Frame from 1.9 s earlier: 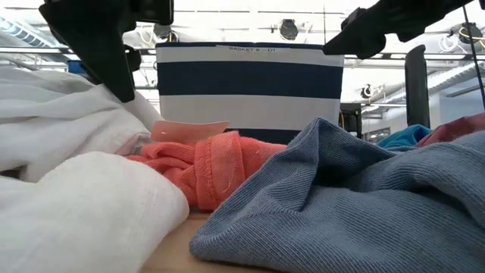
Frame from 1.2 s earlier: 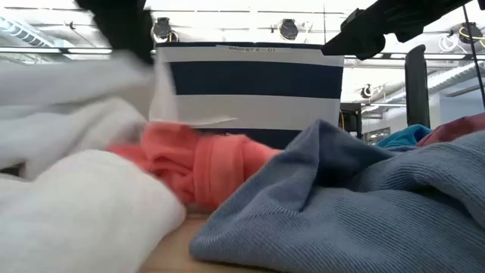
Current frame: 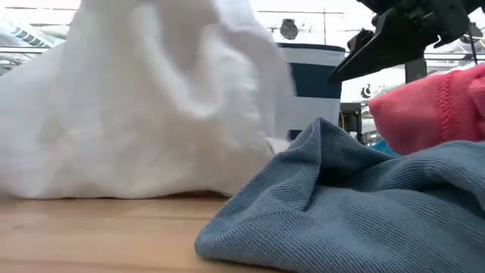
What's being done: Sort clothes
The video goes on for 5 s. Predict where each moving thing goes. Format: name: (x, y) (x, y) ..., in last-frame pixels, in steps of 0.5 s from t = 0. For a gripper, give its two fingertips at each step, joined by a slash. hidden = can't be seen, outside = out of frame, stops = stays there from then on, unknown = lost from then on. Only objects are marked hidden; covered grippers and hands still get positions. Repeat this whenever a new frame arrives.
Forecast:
white woven cloth: (150, 111) (125, 112) (123, 111) (123, 111) (131, 107) (141, 103) (174, 109) (195, 119) (212, 126) (216, 132) (218, 132)
robot's left gripper: outside outside outside outside outside outside outside outside outside (113, 73)/(110, 54) (125, 75)/(122, 60)
robot's right gripper: (339, 74)/(328, 79) (350, 71)/(332, 81) (294, 136)/(299, 142) (285, 175)/(291, 174) (276, 129)/(277, 129) outside outside outside outside outside outside

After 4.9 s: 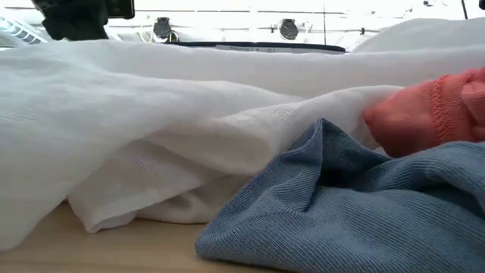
white woven cloth: (218, 132) (218, 132) (218, 132) (219, 127) (222, 102) (210, 97) (164, 118) (140, 135) (140, 141) (138, 137) (136, 134)
robot's left gripper: (123, 75)/(120, 59) (122, 89)/(118, 74) (129, 107)/(126, 89) (138, 86)/(138, 86) outside outside outside (93, 60)/(93, 60) (62, 84)/(61, 82) (156, 48)/(139, 7) (177, 45)/(159, 24)
robot's right gripper: outside outside outside outside outside outside/(480, 39) outside/(477, 41) (390, 14)/(376, 32) (300, 65)/(300, 73) (304, 87)/(304, 92) (298, 110)/(297, 111)

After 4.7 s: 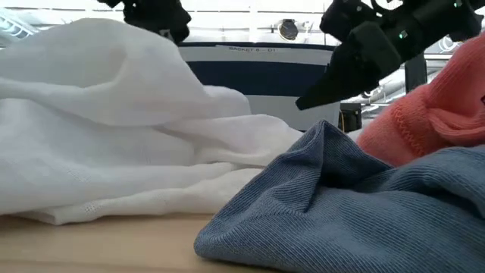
white woven cloth: (136, 133) (136, 134) (136, 135) (136, 137) (136, 139) (135, 141) (130, 140) stops
robot's left gripper: (191, 7)/outside (170, 64)/(148, 51) (163, 81)/(141, 75) (162, 90)/(139, 86) (157, 100)/(140, 99) (98, 70)/(97, 70) (5, 27)/(4, 27) (3, 3)/(2, 3) outside outside outside
robot's right gripper: (298, 103)/(298, 106) (301, 114)/(300, 115) (301, 115)/(300, 115) (301, 115)/(300, 115) (301, 114)/(300, 115) (262, 77)/(265, 83) (231, 66)/(235, 82) (172, 77)/(184, 89) (169, 82)/(182, 93) (161, 109)/(173, 118) (181, 100)/(181, 100)

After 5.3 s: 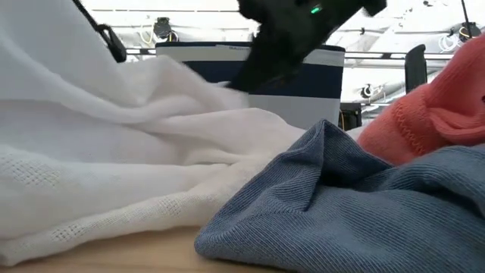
white woven cloth: (129, 140) (141, 138) (148, 137) (149, 136) (149, 136) (149, 136) (169, 127) (199, 121) (219, 132) (216, 140) (216, 140)
robot's left gripper: (20, 50)/outside outside (153, 44)/(149, 25) (149, 71)/(143, 55) (148, 68)/(142, 52) (146, 64)/(138, 49) (157, 55)/(153, 46) (161, 48)/(156, 38) (165, 80)/(158, 64) (58, 104)/(16, 67) outside
robot's right gripper: (231, 91)/(231, 91) (329, 110)/(329, 110) (367, 144)/(366, 144) (335, 81)/(331, 90) (307, 111)/(309, 118) (293, 107)/(293, 108) outside outside outside outside (355, 28)/(345, 41)

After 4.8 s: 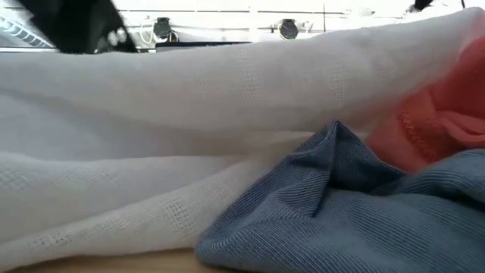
white woven cloth: (216, 140) (216, 140) (216, 140) (216, 137) (221, 131) (224, 129) stops
blue ribbed garment: (364, 215) (364, 215) (364, 215) (364, 215) (406, 214) (433, 211) (433, 211) (434, 211) stops
robot's left gripper: (95, 37)/outside (159, 52)/(153, 36) (157, 92)/(151, 74) (162, 91)/(159, 80) (180, 49)/(180, 48) (182, 14)/(181, 10) (231, 48)/(235, 23) (236, 111)/(244, 83) (228, 128)/(229, 120) (239, 50)/(239, 50) outside
robot's right gripper: outside/(408, 16) (295, 45)/(289, 63) (292, 87)/(286, 101) (308, 77)/(308, 78) outside outside outside outside outside outside/(445, 70) outside

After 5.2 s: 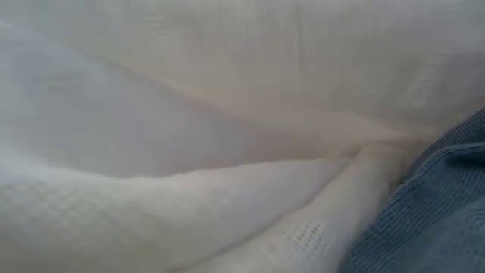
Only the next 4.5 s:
robot's left gripper: outside (17, 53)/(17, 53) outside outside outside outside outside (85, 38)/(76, 27) (75, 49)/(70, 37) (80, 120)/(66, 107)
robot's right gripper: outside (398, 79)/(386, 84) outside (290, 59)/(287, 70) (257, 151)/(260, 151) (269, 167)/(274, 167) (286, 155)/(286, 155) (335, 78)/(335, 78) (352, 77)/(352, 77) (361, 85)/(361, 85)

